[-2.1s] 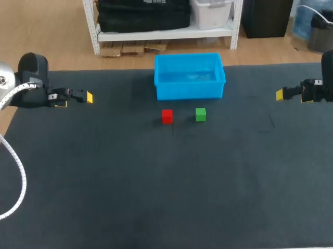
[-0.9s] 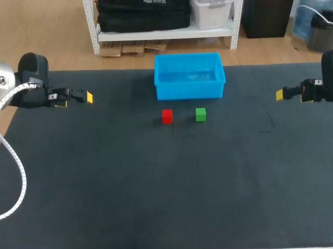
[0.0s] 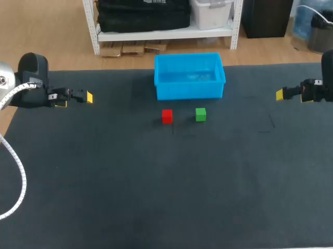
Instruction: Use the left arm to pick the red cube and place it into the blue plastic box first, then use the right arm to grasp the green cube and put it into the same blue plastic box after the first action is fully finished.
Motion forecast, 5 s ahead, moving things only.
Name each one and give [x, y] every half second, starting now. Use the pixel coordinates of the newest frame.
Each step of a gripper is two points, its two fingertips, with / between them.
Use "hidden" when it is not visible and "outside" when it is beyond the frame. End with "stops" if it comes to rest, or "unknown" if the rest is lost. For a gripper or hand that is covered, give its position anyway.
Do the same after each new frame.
robot's left gripper: [66, 104]/[89, 100] [67, 107]/[90, 104] [85, 105]/[113, 101] [96, 103]/[125, 102] [97, 102]/[126, 102] [119, 96]/[149, 96] [138, 98]/[167, 96] [147, 104]/[176, 102] [149, 110]/[177, 108] [151, 116]/[178, 114] [151, 118]/[177, 116]

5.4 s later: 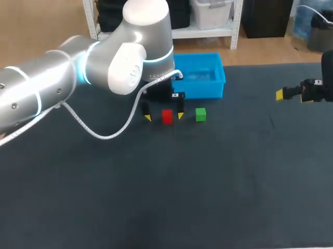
red cube: [167, 117] [165, 116] [166, 109] [167, 91] [160, 89] [153, 88] [153, 79] [158, 70] [167, 69] [170, 70] [170, 72]
robot's left gripper: [150, 118]/[176, 117] [159, 118]/[168, 118] [161, 112]/[170, 112] [161, 90]/[170, 90] [147, 91]/[157, 92] [146, 90]/[155, 91] [149, 80]/[157, 82] [155, 69]/[163, 70] [166, 68]/[174, 69] [168, 71]/[175, 72] [168, 73]/[175, 74]

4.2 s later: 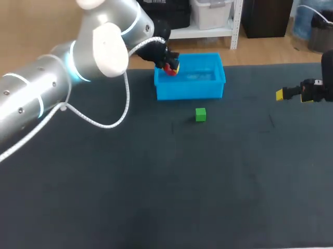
red cube: [170, 69] [170, 71] [170, 72] [172, 73] [174, 74] [178, 84] stops
robot's left gripper: [168, 70]/[176, 71] [168, 72]/[176, 72] [168, 74]/[175, 75] [168, 74]/[176, 75] [171, 75]/[178, 76] [167, 72]/[186, 77] [170, 63]/[192, 69] [162, 55]/[185, 62] [153, 58]/[178, 65] [136, 83]/[162, 89] [122, 97]/[148, 104]

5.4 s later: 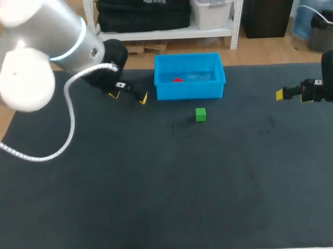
robot's left gripper: [117, 95]/[142, 101] [108, 97]/[131, 103] [104, 99]/[126, 105] stops
robot's right gripper: [277, 98]/[301, 100] [277, 98]/[301, 100] [277, 98]/[301, 100] [262, 91]/[287, 90] [225, 98]/[253, 98] [208, 114]/[237, 108] [207, 113]/[236, 108] [204, 114]/[232, 111] [194, 109]/[221, 107] [192, 112]/[219, 110] [191, 117]/[217, 114]

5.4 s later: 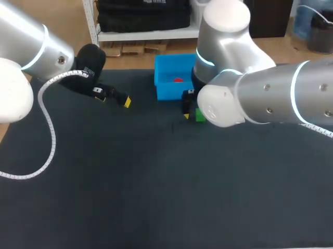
green cube: [201, 115] [201, 107] [202, 99] [203, 82] [209, 74] [209, 67] [207, 61] [206, 60] [205, 63] [205, 66] [205, 68]
robot's right gripper: [189, 117]/[215, 114] [196, 117]/[209, 116] [197, 110]/[206, 109] [196, 82]/[206, 82] [203, 72]/[213, 73] [202, 70]/[212, 70] [199, 61]/[208, 62] [200, 61]/[209, 61] [198, 65]/[206, 65] [198, 69]/[206, 69] [199, 71]/[207, 72]

